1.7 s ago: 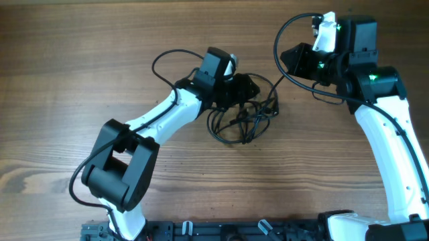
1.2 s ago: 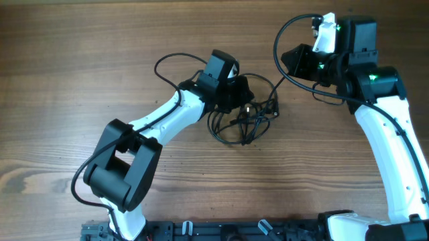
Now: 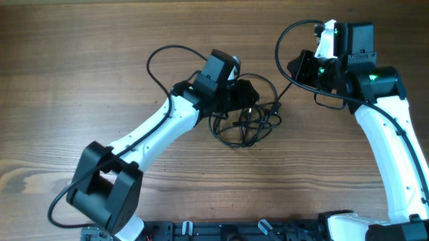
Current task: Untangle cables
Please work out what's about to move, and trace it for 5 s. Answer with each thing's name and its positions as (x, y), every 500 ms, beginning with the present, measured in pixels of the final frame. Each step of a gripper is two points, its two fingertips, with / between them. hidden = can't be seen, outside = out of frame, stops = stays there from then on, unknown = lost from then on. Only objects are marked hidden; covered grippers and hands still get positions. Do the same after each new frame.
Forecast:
black cable with silver plugs: (248, 106) (248, 106) (251, 106) (251, 106) (251, 106) (251, 106) (251, 106) (246, 83) (219, 66) (200, 67) (197, 76)
long black cable: (255, 116) (255, 116) (263, 112) (263, 113) (263, 113) (263, 113) (263, 113) (266, 89) (264, 84) (255, 92) (241, 99)
short black cable: (240, 125) (240, 125) (243, 123) (245, 124) (245, 124) (245, 124) (245, 124) (249, 96) (233, 84) (215, 89) (209, 96)
robot's left gripper: (244, 100)/(258, 96) (242, 111)/(260, 107) (244, 107)/(264, 109) (251, 99)/(270, 101) (249, 102)/(265, 101) (235, 93)/(248, 95) (249, 103)/(258, 116) (254, 83)/(254, 83) (177, 27)/(177, 27) (137, 31)/(137, 31) (181, 42)/(181, 42)
robot's right gripper: (289, 65)/(292, 66) (289, 65)/(292, 66) (303, 59)/(305, 60) (303, 58)/(305, 60) (303, 58)/(305, 60) (303, 59)/(305, 60) (303, 59)/(305, 60) (306, 65)/(308, 66) (336, 71)/(338, 73) (324, 81)/(326, 82) (286, 62)/(304, 63)

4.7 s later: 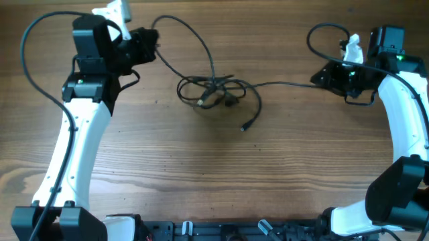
black cable with silver plugs: (198, 70) (196, 80) (193, 85) (186, 80) (180, 76) (168, 79) (180, 92) (197, 106) (199, 110) (197, 107) (195, 105)
long black cable: (249, 94) (236, 102) (231, 107) (237, 106) (244, 105) (249, 104) stops
short black cable: (210, 92) (208, 99) (210, 104) (220, 103) (229, 103) (236, 102) stops
robot's left gripper: (159, 34)/(159, 34) (178, 41)/(179, 41) (164, 66)/(164, 66) (165, 71)/(165, 71) (149, 50)/(149, 50) (75, 38)/(75, 38) (129, 63)/(129, 63) (159, 87)/(161, 85) (157, 99)/(181, 91) (178, 100)/(187, 99) (169, 85)/(189, 80)
robot's right gripper: (311, 79)/(319, 82) (257, 62)/(272, 62) (217, 89)/(226, 88) (199, 114)/(211, 109) (225, 108)/(225, 108) (253, 95)/(253, 95) (244, 95)/(257, 97) (240, 70)/(258, 70) (226, 73)/(247, 71) (229, 71)/(251, 70) (228, 68)/(250, 69)

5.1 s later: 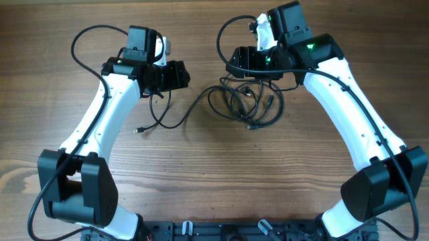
black cable with silver plugs: (195, 105) (196, 103) (195, 103) (184, 102) (179, 100) (182, 103) (185, 106) (182, 108) (177, 109) (181, 106) (202, 74)
robot's left gripper: (169, 82)/(189, 77) (164, 83)/(190, 76) (165, 80)/(189, 71) (143, 73)/(168, 59) (129, 71)/(153, 54) (138, 96)/(165, 84) (119, 91)/(150, 89) (133, 94)/(163, 88) (50, 83)/(80, 58) (41, 93)/(70, 65) (46, 94)/(73, 67)
robot's right gripper: (228, 67)/(250, 69) (227, 66)/(250, 69) (228, 67)/(250, 70) (227, 65)/(249, 68) (210, 59)/(232, 60) (215, 59)/(236, 61) (227, 59)/(248, 61) (225, 59)/(246, 60) (159, 88)/(177, 82) (126, 115)/(137, 111) (173, 48)/(173, 48)

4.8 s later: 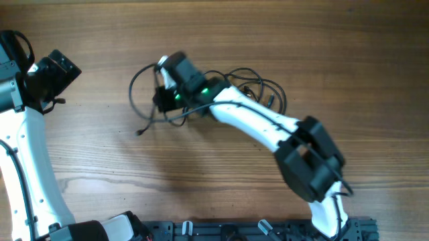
black cable with silver plugs: (186, 100) (227, 35) (351, 54) (415, 66) (415, 73) (409, 75) stops
long black cable: (254, 99) (254, 99) (254, 99) (254, 99) (254, 99) (254, 99) (254, 99) (254, 99) (254, 99) (237, 83) (224, 65)
short black cable: (237, 102) (237, 102) (237, 102) (237, 102) (237, 102) (238, 102) (238, 102) (239, 102) (239, 102) (233, 92) (232, 89)
robot's left gripper: (43, 95)/(71, 67) (52, 92)/(79, 65) (109, 73)/(141, 55) (150, 67)/(184, 57) (158, 59)/(192, 51) (159, 59)/(193, 52) (195, 79)/(222, 70) (233, 95)/(249, 86) (231, 93)/(238, 89) (234, 59)/(234, 59) (214, 31)/(214, 31)
robot's right gripper: (155, 99)/(155, 98) outside outside outside outside (416, 16)/outside (355, 14)/(374, 29) (356, 18)/(376, 33) (356, 19)/(376, 34) (333, 23)/(354, 34) (262, 39)/(280, 41)

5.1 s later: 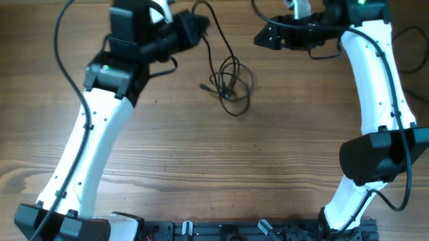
long black cable: (223, 62) (220, 62) (217, 64) (214, 64) (209, 72) (205, 70) (202, 69) (203, 71) (207, 70) (215, 63) (223, 56)
short black cable: (233, 90) (226, 99) (225, 100) (223, 95) (219, 94) (220, 97) (218, 98) (216, 98) (218, 96) (223, 93) (228, 90)
robot's left gripper: (208, 21)/(208, 21) (208, 0)/(208, 0) (196, 6)/(196, 5) (195, 1)/(195, 1) (183, 53)/(183, 53) (181, 37)/(181, 37) (179, 34)/(179, 34) (183, 40)/(183, 40) (188, 37)/(188, 37) (191, 19)/(191, 19) (172, 26)/(177, 23)
robot's right gripper: (255, 41)/(274, 42) (239, 34)/(254, 32) (232, 34)/(248, 32) (223, 28)/(237, 25) (220, 32)/(234, 30) (213, 34)/(227, 31) (212, 32)/(226, 29) (212, 33)/(226, 30) (211, 31)/(224, 27) (197, 40)/(206, 29) (206, 29)/(207, 29)

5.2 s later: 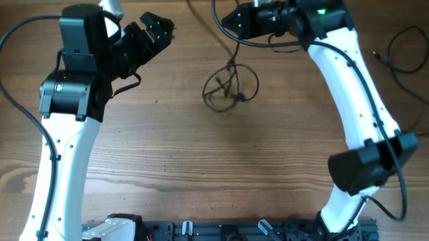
long black cable: (226, 54) (259, 58) (292, 62) (324, 67) (324, 67) (324, 66) (310, 58) (299, 48) (349, 77) (417, 125) (417, 134)
short black cable: (230, 89) (244, 96) (259, 102) (273, 109) (273, 109) (269, 108) (234, 99) (197, 87) (202, 91) (200, 98) (200, 98)
robot's left gripper: (145, 47)/(171, 25) (188, 69)/(212, 61) (193, 77)/(217, 70) (208, 83)/(231, 79) (236, 114)/(251, 108) (249, 117)/(254, 115) (182, 73)/(182, 73) (156, 77)/(157, 77) (159, 95)/(160, 95) stops
robot's right gripper: (224, 21)/(224, 21) outside outside outside outside outside outside outside outside outside outside

